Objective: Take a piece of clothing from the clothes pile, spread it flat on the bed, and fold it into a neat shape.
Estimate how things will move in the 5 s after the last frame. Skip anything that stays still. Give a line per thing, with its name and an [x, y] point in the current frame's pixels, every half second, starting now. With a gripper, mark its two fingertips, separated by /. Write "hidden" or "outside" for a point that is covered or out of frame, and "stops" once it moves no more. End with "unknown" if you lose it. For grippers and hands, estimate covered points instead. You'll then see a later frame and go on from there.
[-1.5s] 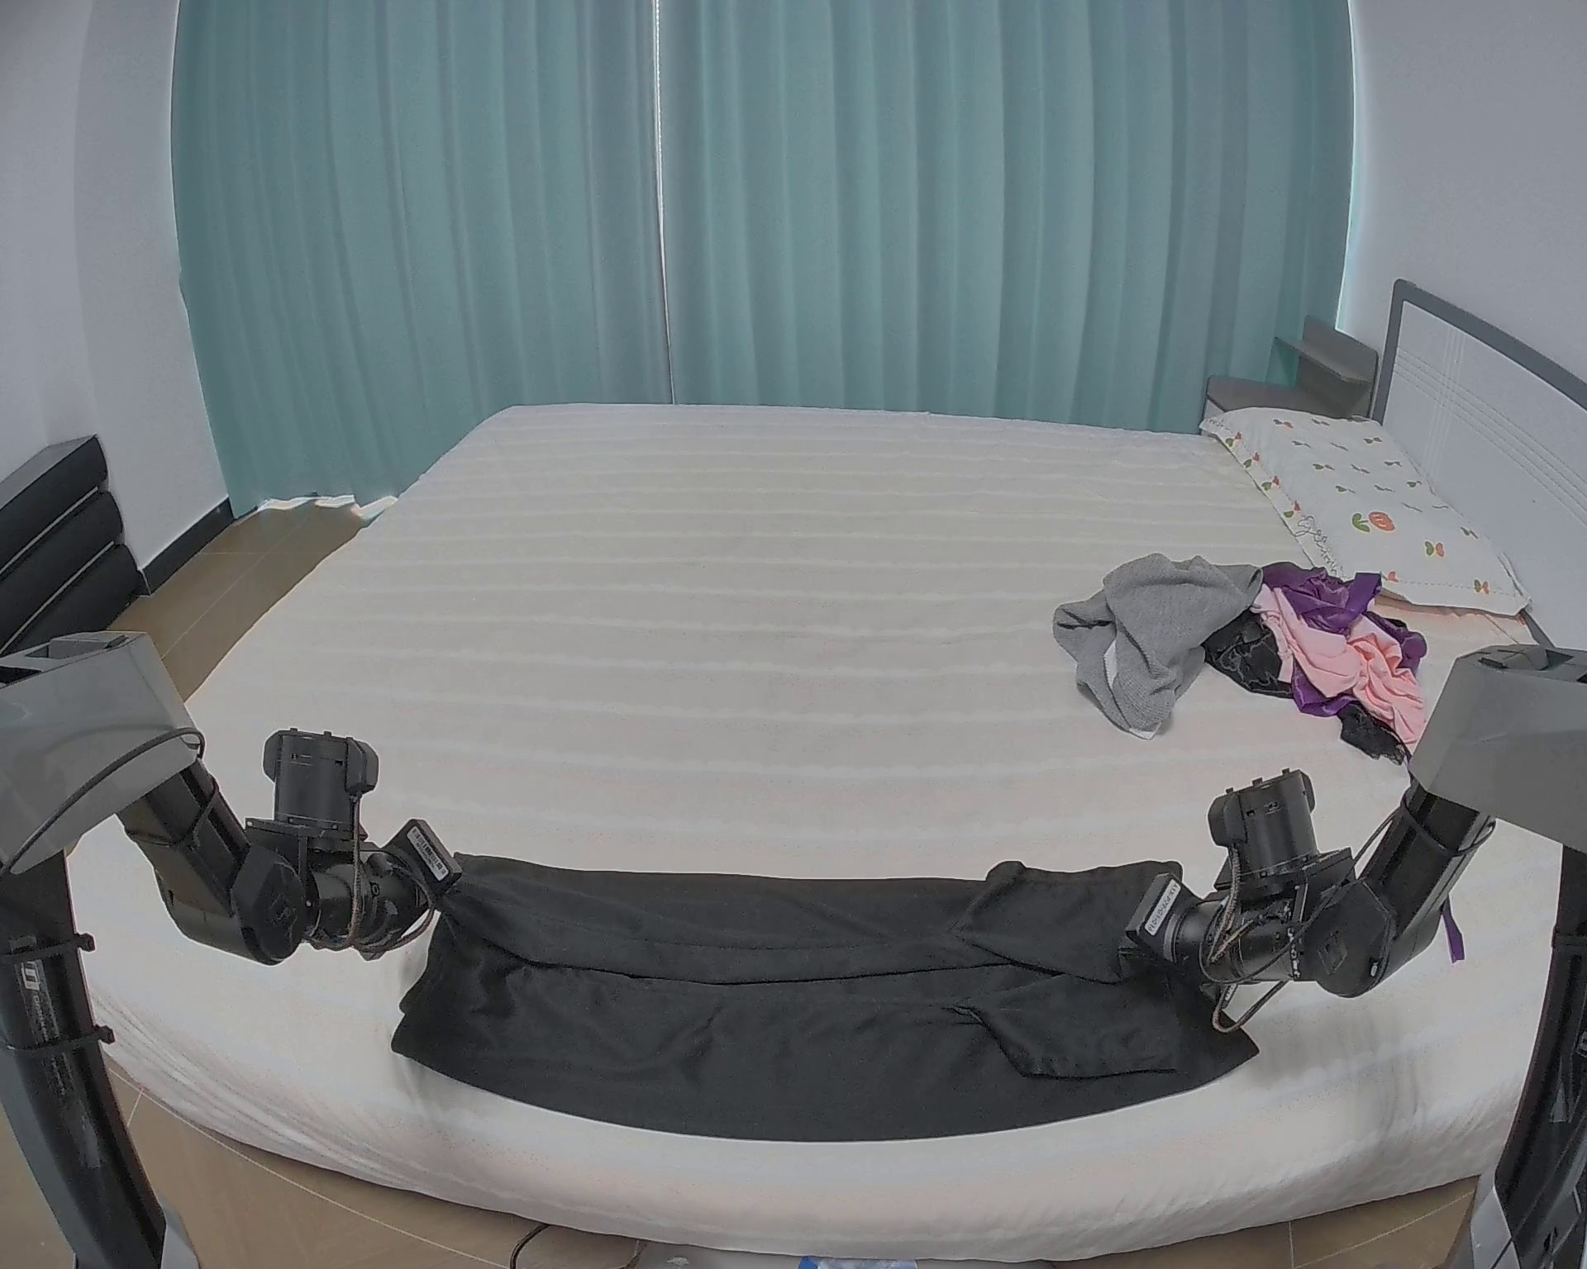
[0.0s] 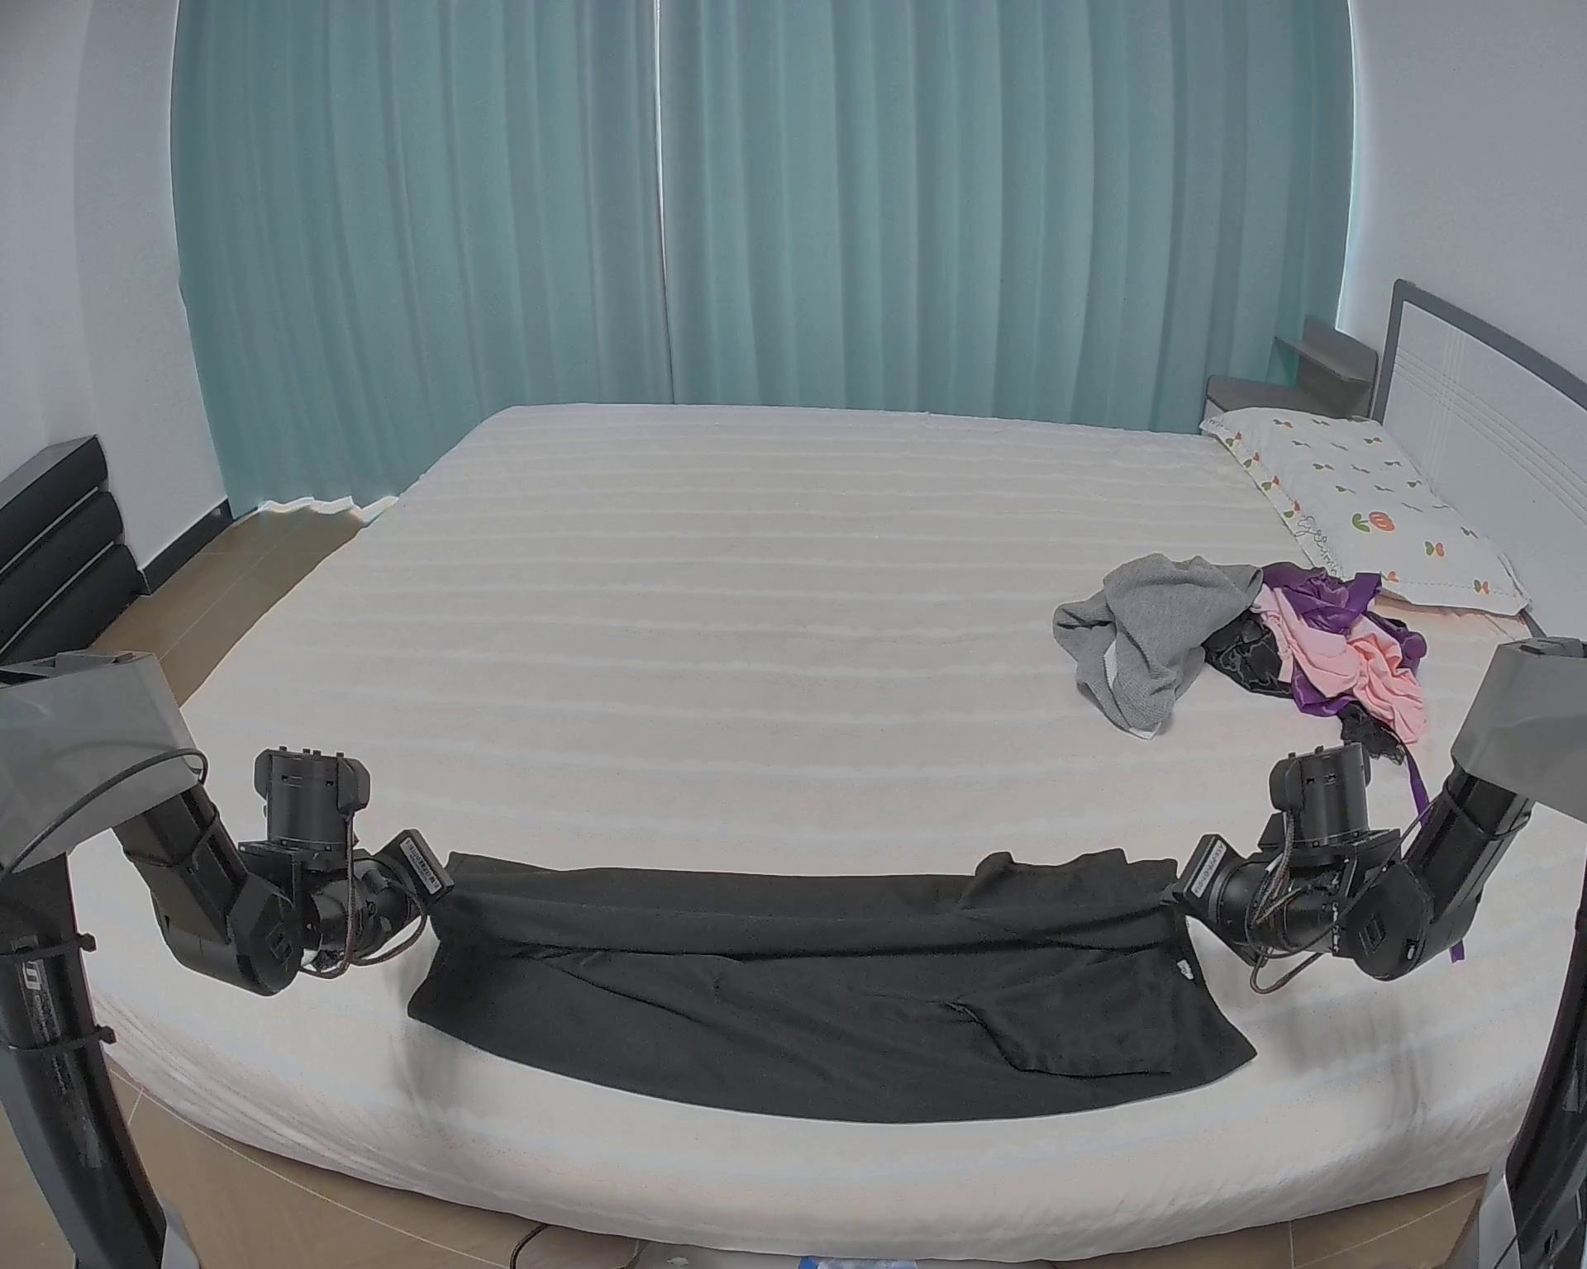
robot's left gripper: [427, 888]/[432, 884] [389, 919]/[464, 857] [399, 976]/[475, 936] [418, 962]/[494, 950] [439, 975]/[484, 968] [429, 991]/[433, 990] [418, 1030]/[422, 1029] [386, 1048]/[448, 1041] [405, 973]/[483, 952] [450, 955]/[467, 950] [429, 956]/[433, 954]
robot's right gripper: [1168, 900]/[1171, 903] [1135, 881]/[1205, 941] [1162, 874]/[1226, 934] [1150, 891]/[1216, 949] [1139, 899]/[1207, 955] [1140, 898]/[1207, 955] [1136, 907]/[1203, 963] [1135, 910]/[1203, 965] [1135, 911]/[1203, 966] [1132, 913]/[1200, 968] [1132, 936]/[1204, 981]

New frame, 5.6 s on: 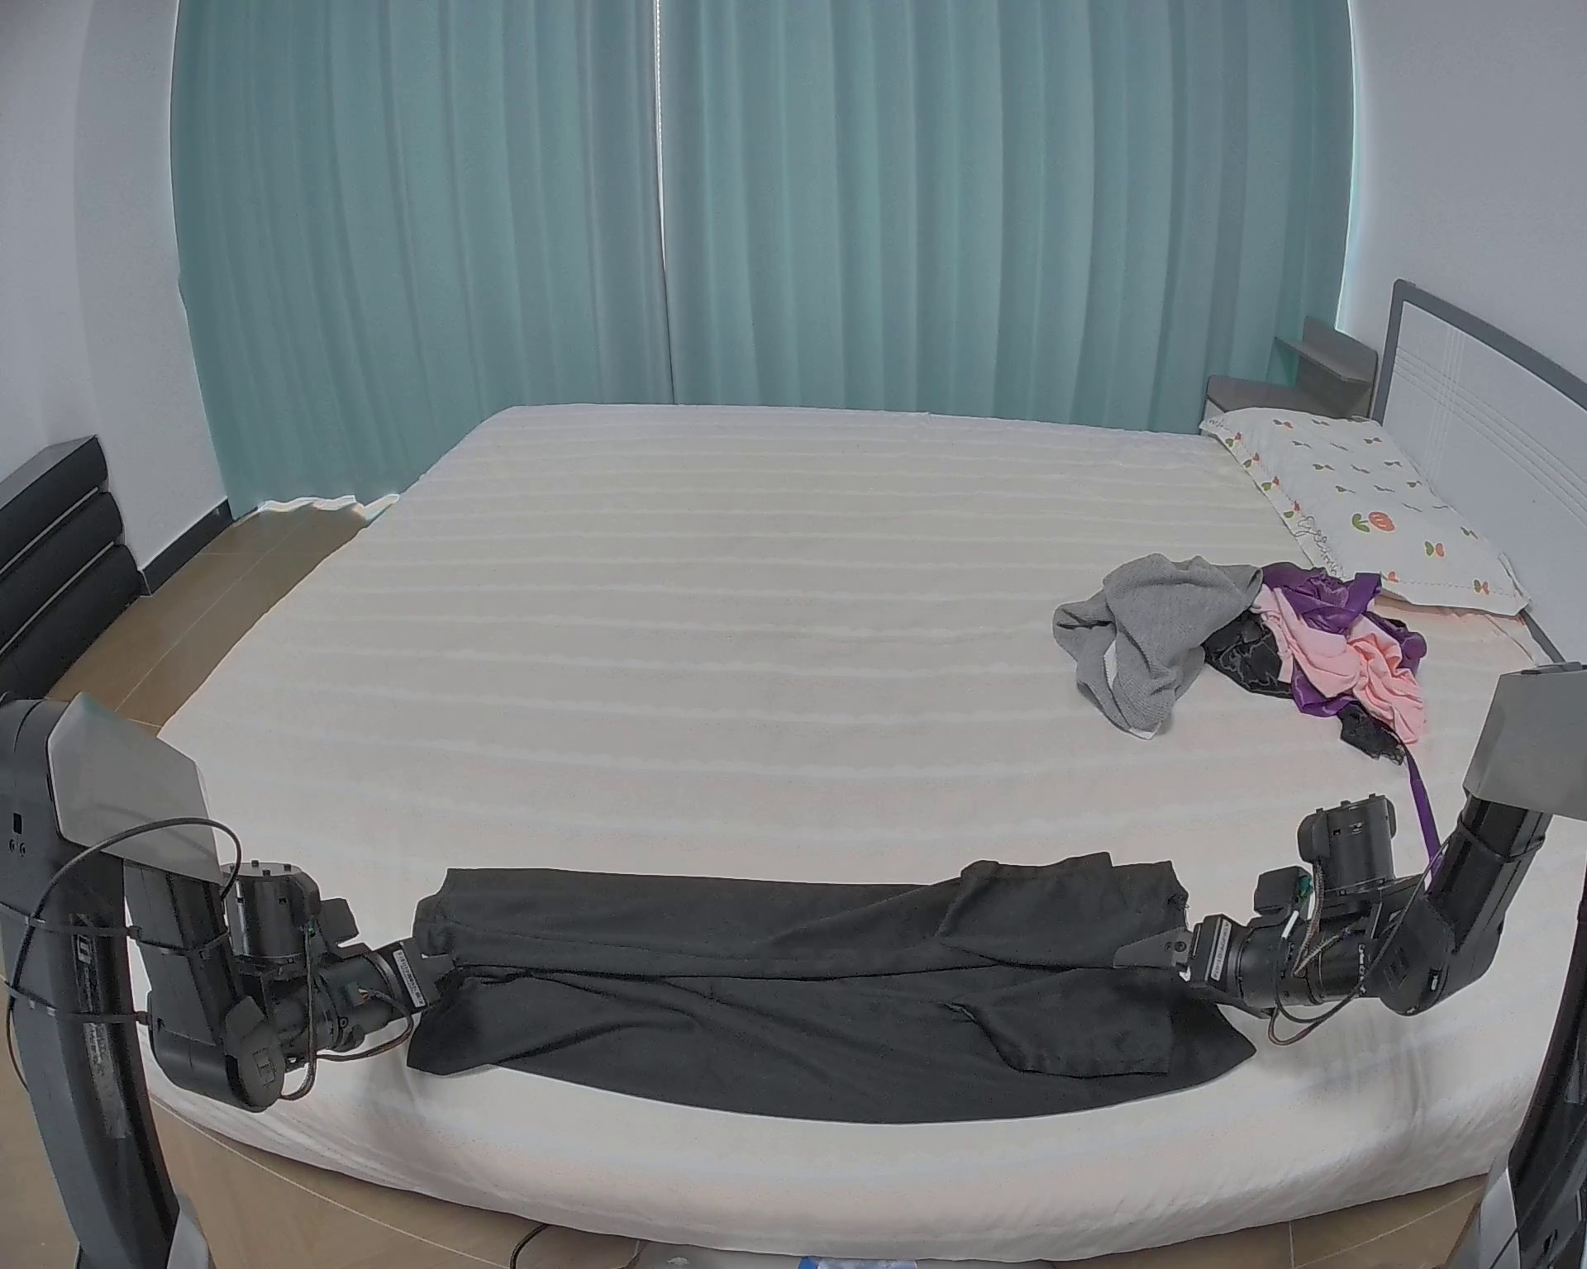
robot's left gripper: [444, 965]/[448, 963] [450, 966]/[454, 965] [451, 962]/[455, 960] [456, 956]/[460, 955] [432, 966]/[499, 922] [468, 960]/[487, 953] [451, 939]/[456, 937] [449, 939]/[453, 938] [453, 944]/[457, 942] [455, 945]/[459, 944] [446, 953]/[474, 940]
robot's right gripper: [1119, 963]/[1190, 996] [1146, 981]/[1154, 985] [1174, 947]/[1177, 950] [1168, 951]/[1183, 960] [1138, 940]/[1202, 981] [1135, 944]/[1199, 985] [1136, 941]/[1201, 982] [1132, 934]/[1196, 975] [1161, 962]/[1166, 964] [1189, 949]/[1193, 952] [1174, 940]/[1212, 963]

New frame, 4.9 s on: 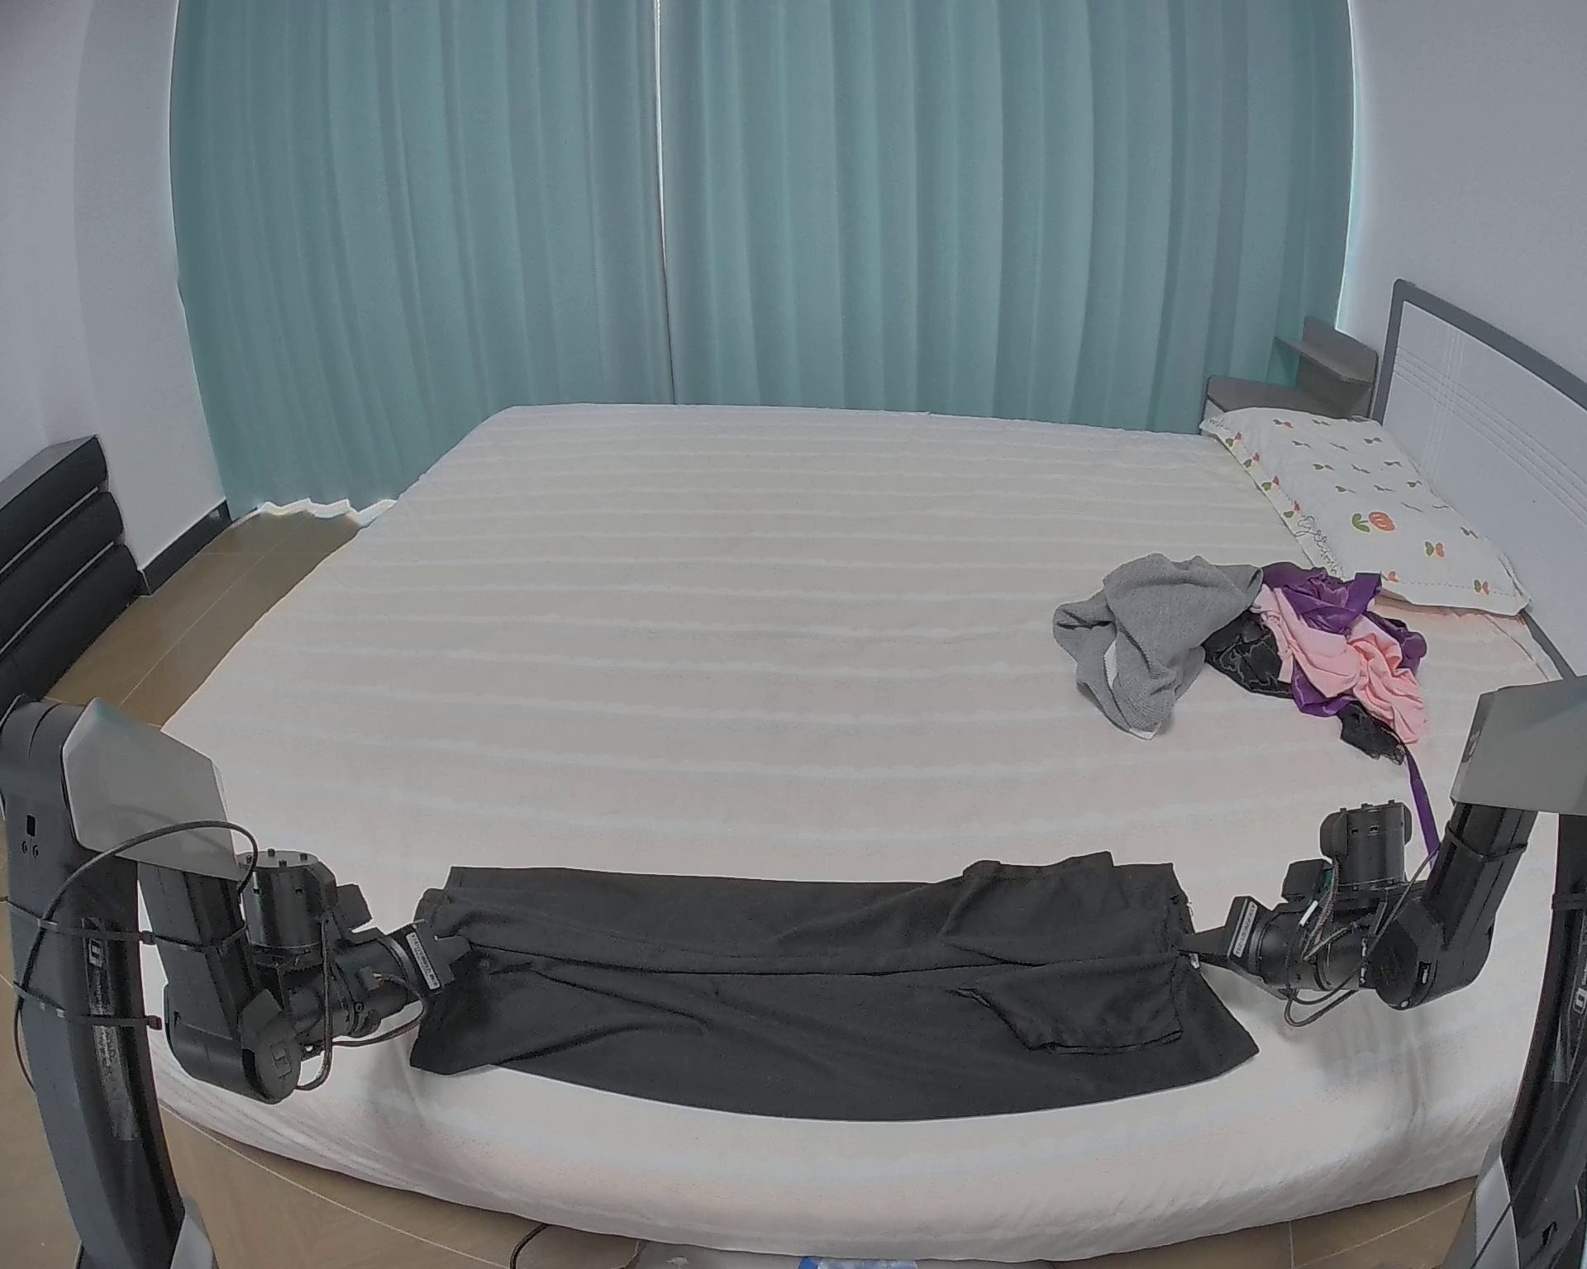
black trousers: [831, 991] [831, 991] [831, 991] [831, 991] [831, 991] [831, 991] [831, 988] [831, 972] [828, 954] [805, 953] [753, 962]
robot's left gripper: [455, 948]/[464, 944] [406, 965]/[474, 926] [401, 910]/[468, 870] [434, 936]/[514, 916] [430, 949]/[514, 937] [463, 949]/[484, 945] [470, 946]/[475, 945] [469, 939]/[474, 938] [494, 917]/[499, 915] [509, 887]/[514, 884] [580, 879]/[586, 877]
robot's right gripper: [1187, 947]/[1201, 956] [1163, 928]/[1225, 970] stops

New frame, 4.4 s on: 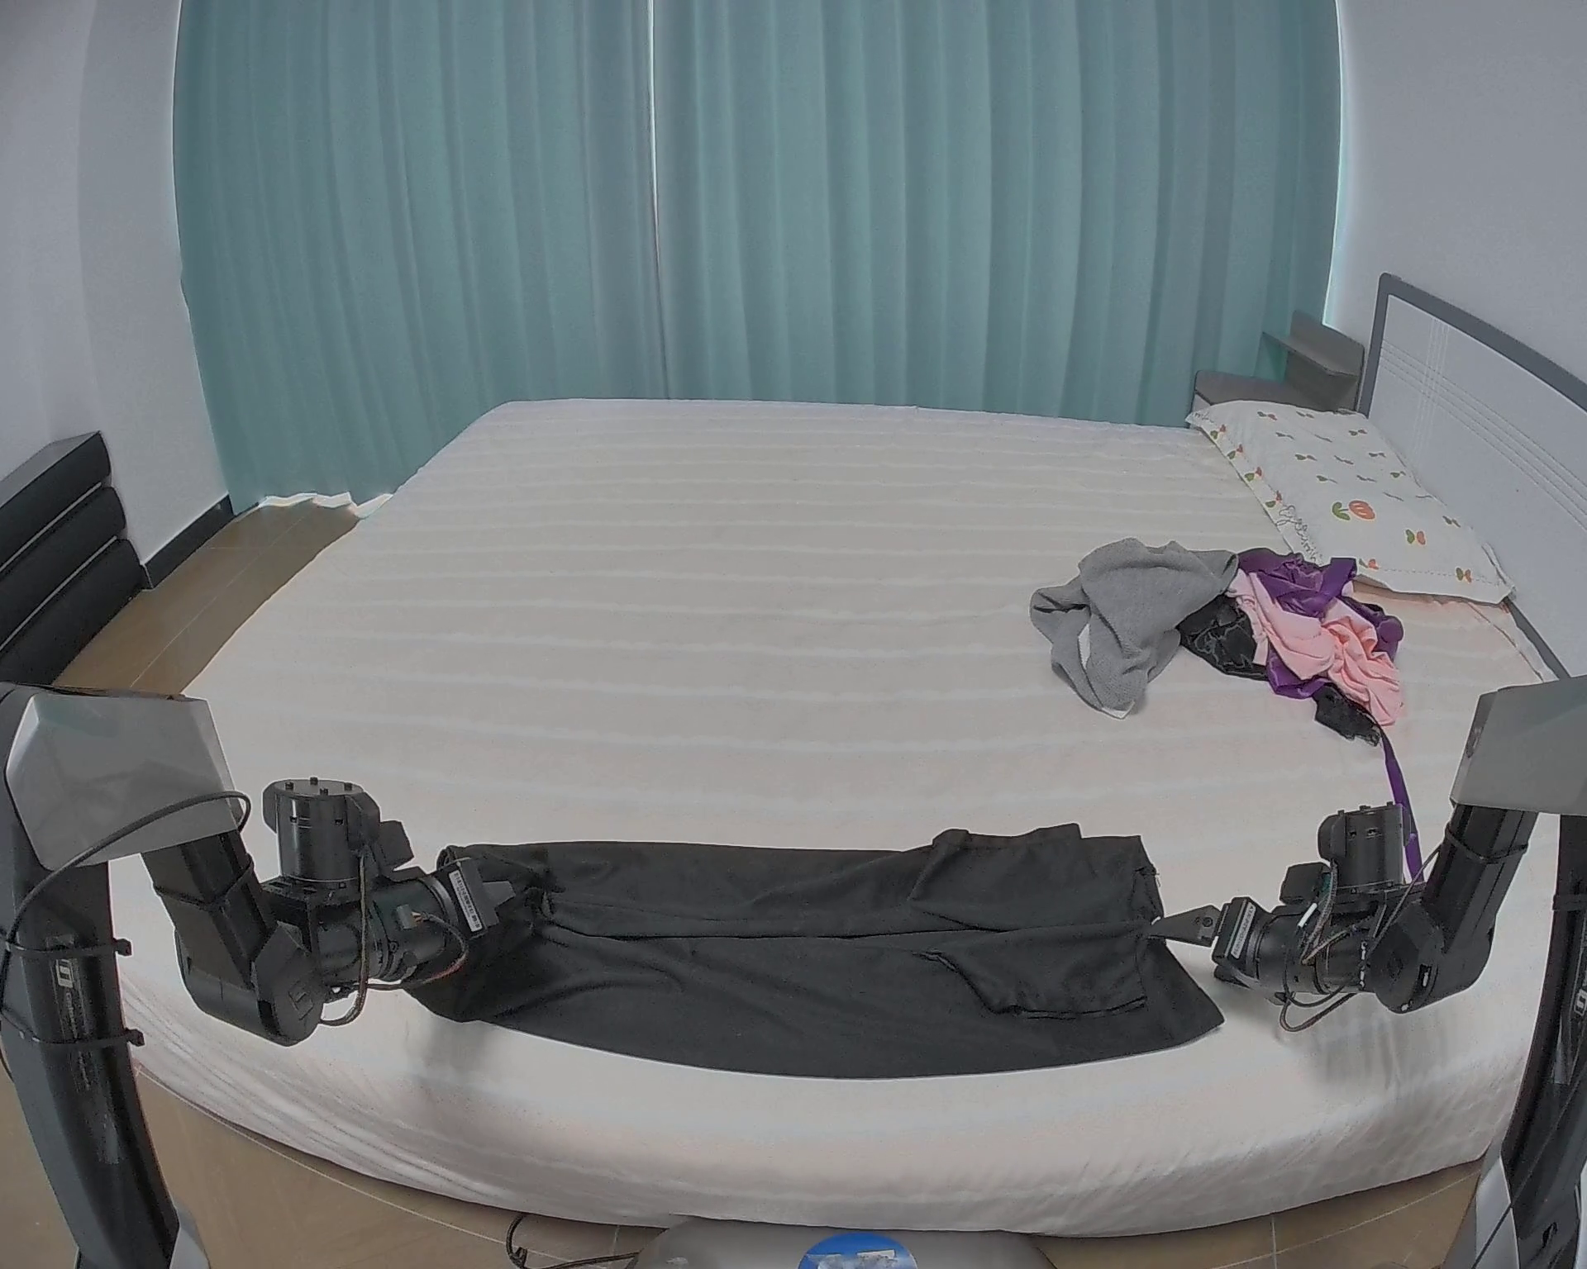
black trousers: [816, 952] [763, 960] [710, 968] [656, 975] [652, 970] [662, 962] [676, 896] [679, 874] [730, 874] [793, 876] [820, 893]
robot's left gripper: [503, 895]/[508, 893] [561, 872]/[567, 870] [677, 847]/[684, 844] [774, 836]/[781, 833] [726, 879]/[822, 849] [642, 933]/[748, 886] [565, 953]/[646, 886] [553, 924]/[623, 844] [533, 924]/[590, 837] [534, 938]/[592, 852] [538, 937]/[593, 848]
robot's right gripper: [1159, 933]/[1221, 976] [1158, 935]/[1220, 977] [1157, 935]/[1220, 977] [1156, 936]/[1219, 978] [1156, 938]/[1218, 980] [1151, 942]/[1215, 982] [1110, 939]/[1174, 981] [1081, 940]/[1148, 978] [1024, 909]/[1096, 941] [978, 874]/[1047, 908] [988, 875]/[1057, 909]

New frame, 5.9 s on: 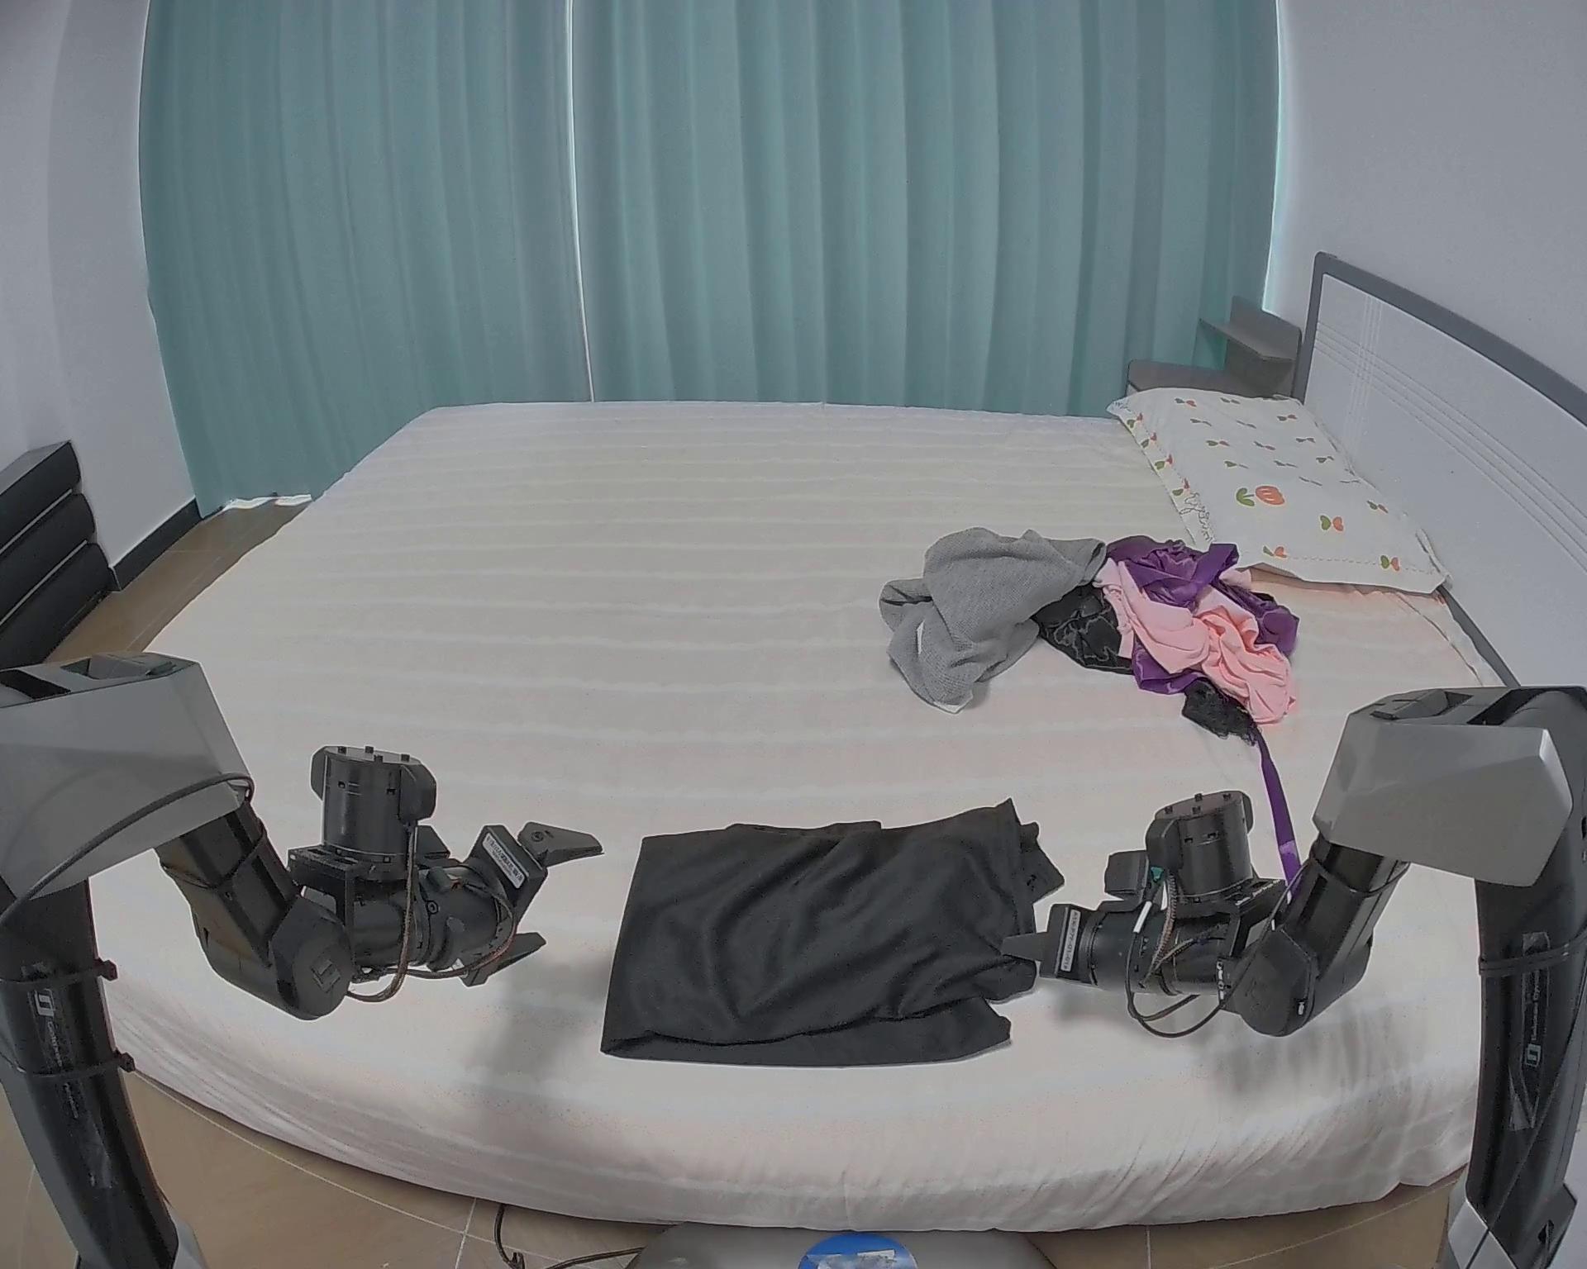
black trousers: [826, 939] [831, 943] [833, 944] [835, 959] [837, 977] stops
robot's left gripper: [540, 938]/[596, 850] [541, 937]/[596, 848] [539, 935]/[594, 846] [540, 926]/[592, 835] [540, 926]/[593, 835] [564, 927]/[623, 839] [618, 904]/[699, 846] [617, 892]/[700, 837] [654, 866]/[659, 863] [636, 866]/[640, 863] [600, 886]/[669, 818]
robot's right gripper: [1009, 948]/[1013, 949] [1039, 974]/[1043, 974] [1008, 979]/[1086, 990] [1011, 884]/[1085, 920] [986, 865]/[1059, 907] [1043, 871]/[1047, 874] [1057, 866]/[1061, 869] [1054, 867]/[1058, 870] [1058, 868]/[1062, 871] [1060, 862]/[1064, 864] [1027, 860]/[1099, 906]

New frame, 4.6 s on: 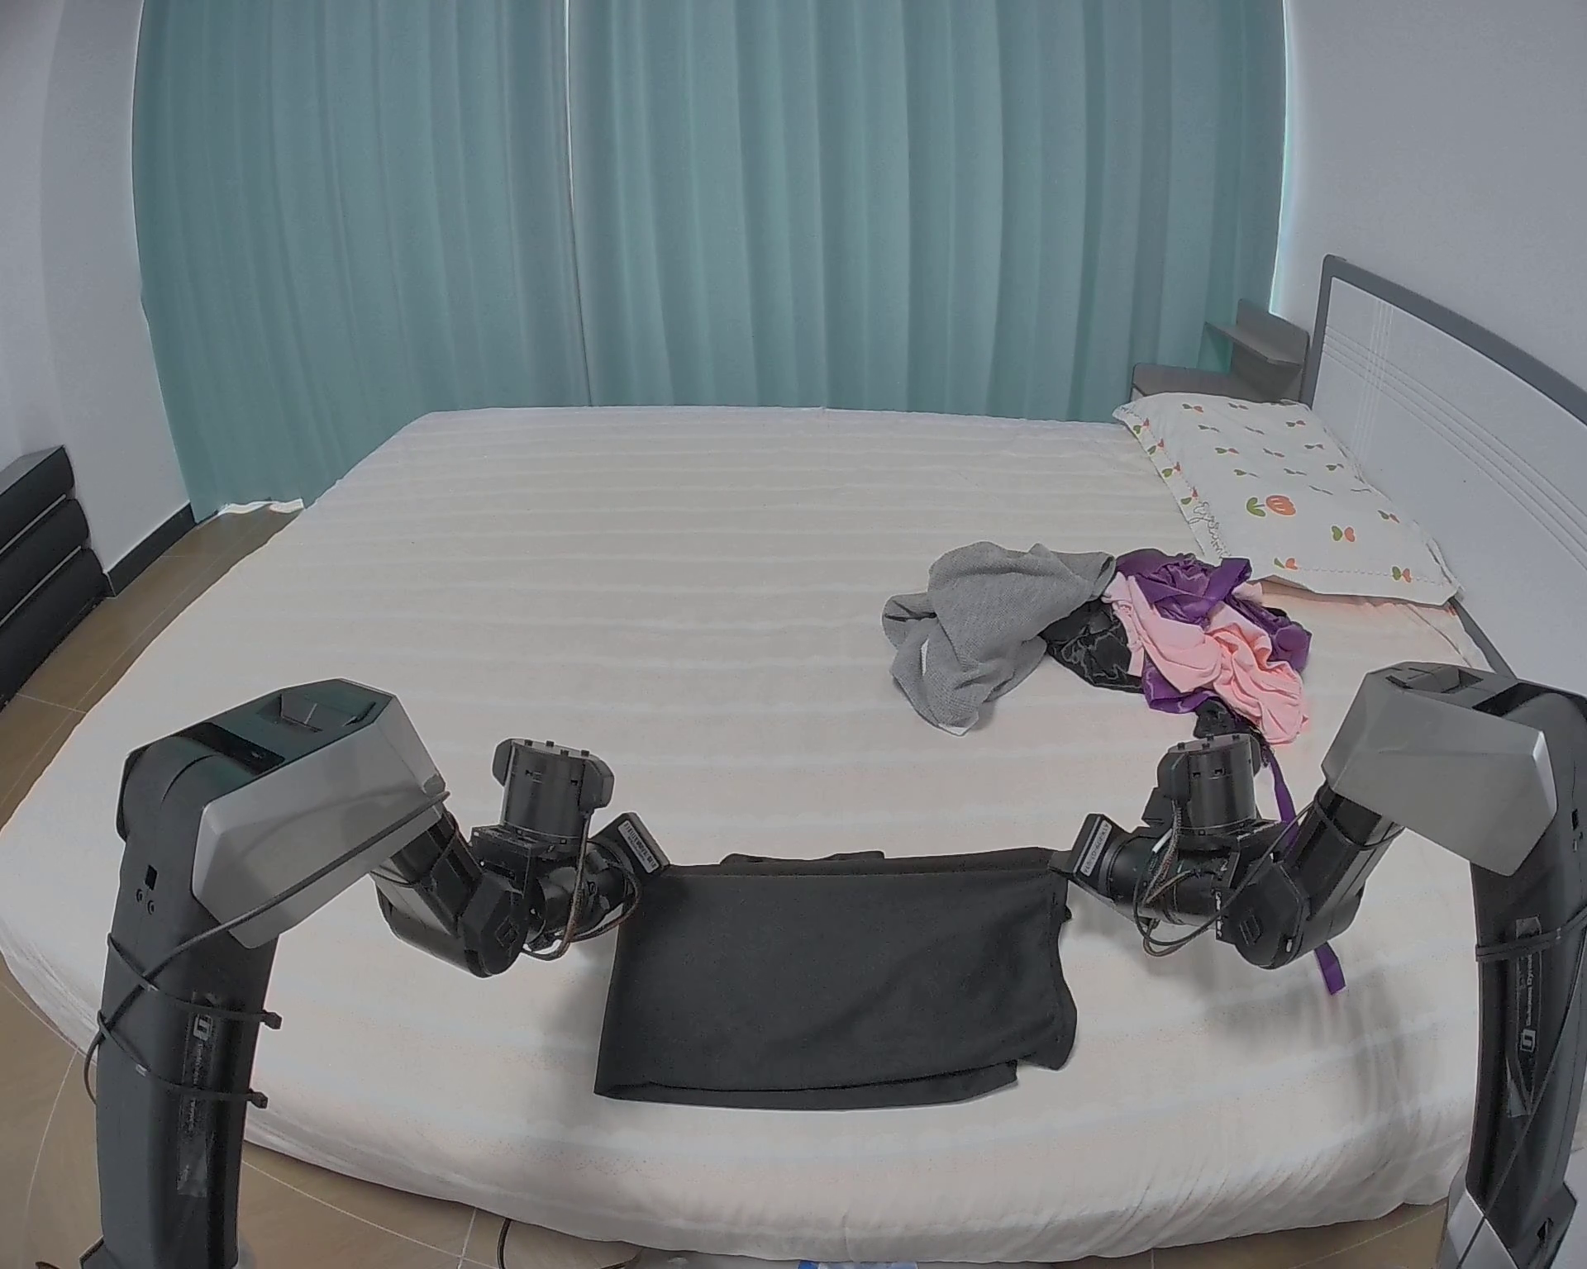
robot's left gripper: [635, 866]/[640, 862] [596, 882]/[663, 808] [577, 863]/[632, 777] [579, 859]/[634, 773] [579, 859]/[635, 774] [575, 904]/[653, 846] [602, 953]/[693, 909] [614, 969]/[705, 931] [656, 945]/[664, 941] stops
robot's right gripper: [1057, 864]/[1062, 867] [1031, 881]/[1104, 926] [1013, 1006]/[1094, 1021] [1069, 1040]/[1074, 1040] [1072, 1044]/[1090, 1045] [1057, 989]/[1135, 1008] [1061, 983]/[1137, 1007] stops

